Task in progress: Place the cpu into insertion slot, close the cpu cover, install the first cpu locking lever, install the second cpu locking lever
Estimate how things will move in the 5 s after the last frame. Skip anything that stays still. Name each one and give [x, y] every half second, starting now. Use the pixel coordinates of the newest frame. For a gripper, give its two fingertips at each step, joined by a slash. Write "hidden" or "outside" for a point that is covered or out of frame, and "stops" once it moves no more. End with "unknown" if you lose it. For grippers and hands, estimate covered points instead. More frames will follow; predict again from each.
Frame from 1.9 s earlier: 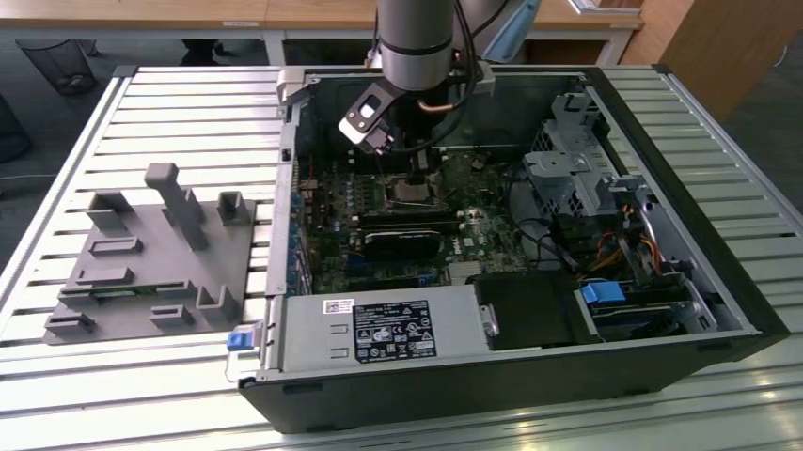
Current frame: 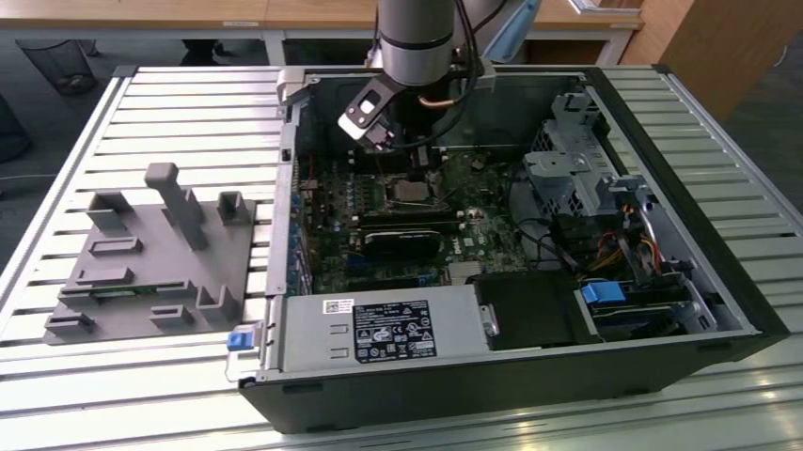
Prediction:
gripper: [417, 190]/[417, 189] [417, 188]/[417, 187] [418, 184]/[418, 184] [418, 176]/[418, 176] [419, 171]/[419, 171] [420, 174]/[420, 174] [423, 175]/[423, 175] [430, 175]/[430, 175] [434, 174]/[434, 174] [442, 174]/[442, 173] [451, 173]/[451, 173]

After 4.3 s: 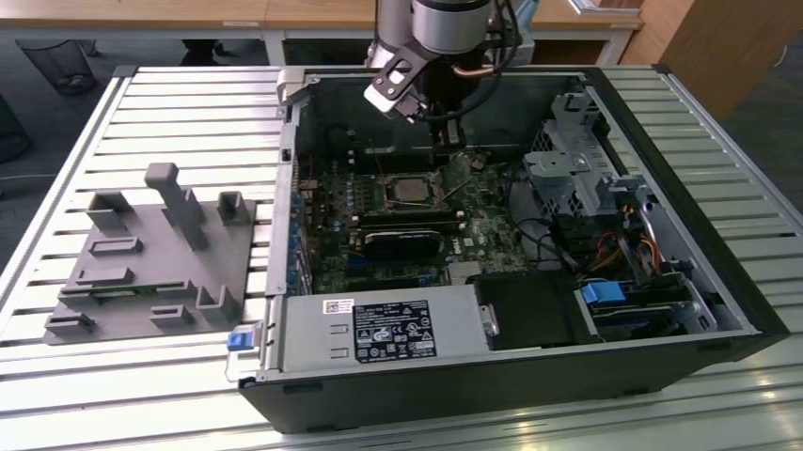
gripper: [438, 174]/[438, 174] [448, 173]/[447, 173] [455, 173]/[455, 173] [460, 172]/[460, 172] [463, 171]/[463, 171] [469, 170]/[469, 169] [472, 169]/[472, 168] [476, 169]/[476, 169] stops

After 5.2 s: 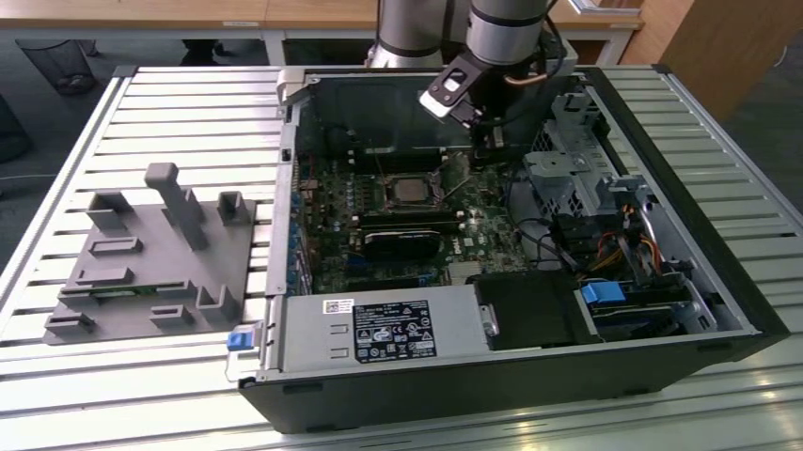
metal cpu locking lever: [455, 189] [453, 186] [450, 182] [446, 179] [442, 177] [436, 177] [432, 177] [429, 179] [427, 180] stops
gripper: [476, 174]/[476, 174] [471, 175]/[471, 174] [466, 175]/[466, 175] [460, 175]/[460, 175] [451, 176]/[450, 176] [441, 177]/[441, 176] [432, 178]/[432, 178] [426, 182]/[426, 181] [423, 186]/[423, 185] [420, 188]/[419, 187] [414, 189]/[414, 189]

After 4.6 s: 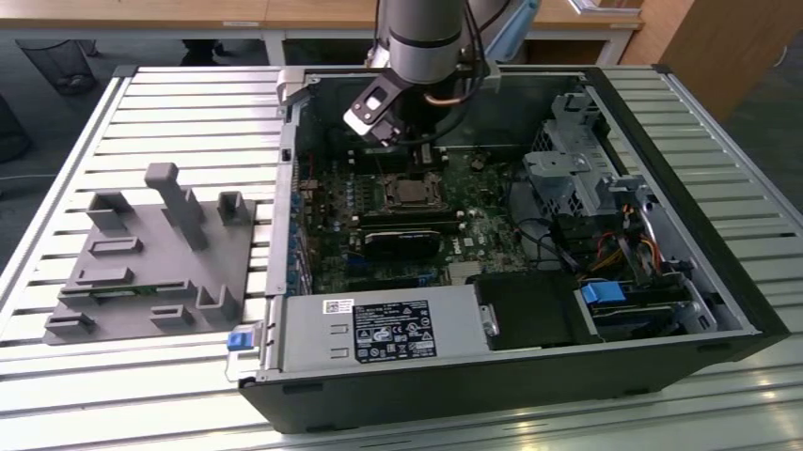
metal cpu locking lever: [424, 182] [422, 184] [419, 187] [417, 190] [415, 192] [414, 195] [413, 198] stops
gripper: [418, 188]/[418, 188] [414, 190]/[414, 190] [412, 193]/[412, 193] [406, 195]/[406, 194] [403, 196]/[403, 195] [401, 198]/[401, 197] [401, 199]/[401, 198] [401, 200]/[401, 200] [405, 199]/[405, 199] stops

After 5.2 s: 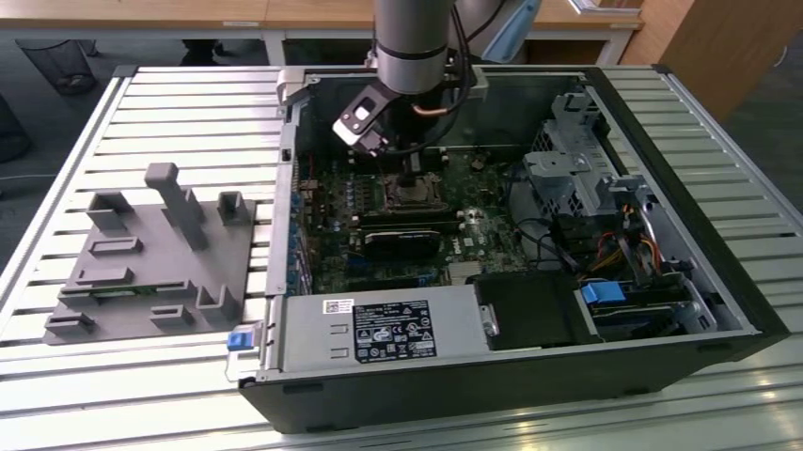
gripper: [408, 194]/[408, 194] [412, 194]/[412, 194] [413, 194]/[413, 194] [414, 194]/[414, 194] [414, 193]/[414, 193] [414, 192]/[414, 191] [414, 189]/[414, 189] [415, 183]/[415, 182] [416, 173]/[416, 173] stops

